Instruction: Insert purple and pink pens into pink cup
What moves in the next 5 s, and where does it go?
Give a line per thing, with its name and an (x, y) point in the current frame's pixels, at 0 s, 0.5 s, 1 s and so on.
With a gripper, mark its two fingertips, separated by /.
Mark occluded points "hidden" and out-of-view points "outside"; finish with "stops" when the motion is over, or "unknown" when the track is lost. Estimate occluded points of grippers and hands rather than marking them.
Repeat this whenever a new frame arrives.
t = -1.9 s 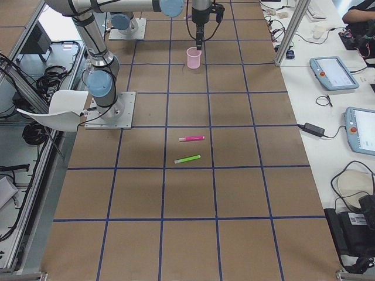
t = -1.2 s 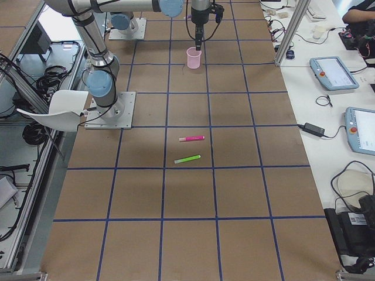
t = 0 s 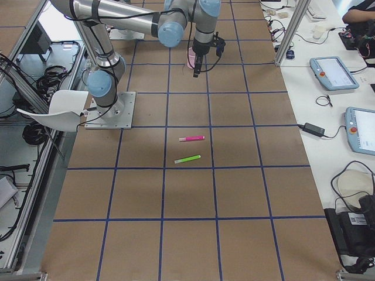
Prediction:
pink pen: (192, 139) (192, 139) (192, 139) (192, 139) (192, 139) (193, 136) (195, 134) (197, 131) (206, 98) (215, 58) (214, 44)
black gripper: (196, 78)/(196, 74) (199, 102)/(201, 98) (203, 125)/(206, 121) (204, 142)/(207, 138) (203, 144)/(205, 140) (204, 141)/(206, 137) (206, 136)/(207, 133) (207, 132)/(208, 129) (215, 96)/(215, 94) (223, 54)/(223, 52) (222, 38)/(221, 36)

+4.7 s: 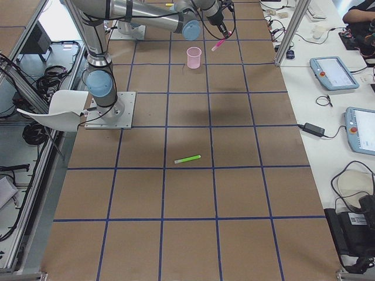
pink pen: (219, 43) (211, 44) (205, 44) (203, 46) (200, 48) (198, 51) (196, 55) stops
black gripper: (227, 37)/(226, 36) (219, 39)/(218, 37) (212, 40)/(212, 38) (210, 42)/(210, 40) (207, 44)/(207, 41) (206, 45)/(206, 42) (210, 46)/(210, 43) (210, 51)/(210, 48) (208, 58)/(208, 54) (206, 62)/(207, 59) (205, 64)/(206, 60)

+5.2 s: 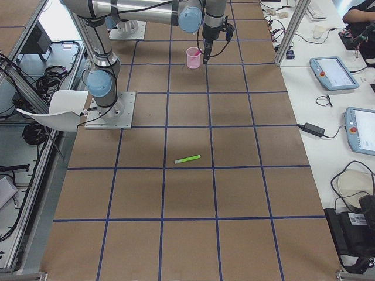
purple pen: hidden hidden hidden (200, 45) (198, 48) (196, 52) (194, 55) stops
black gripper: (205, 64)/(206, 61) (203, 66)/(204, 63) (203, 67)/(203, 63) (202, 67)/(203, 63) (202, 65)/(202, 61) (201, 63)/(202, 59) (201, 61)/(202, 58) (200, 58)/(201, 54) (200, 54)/(201, 51) stops

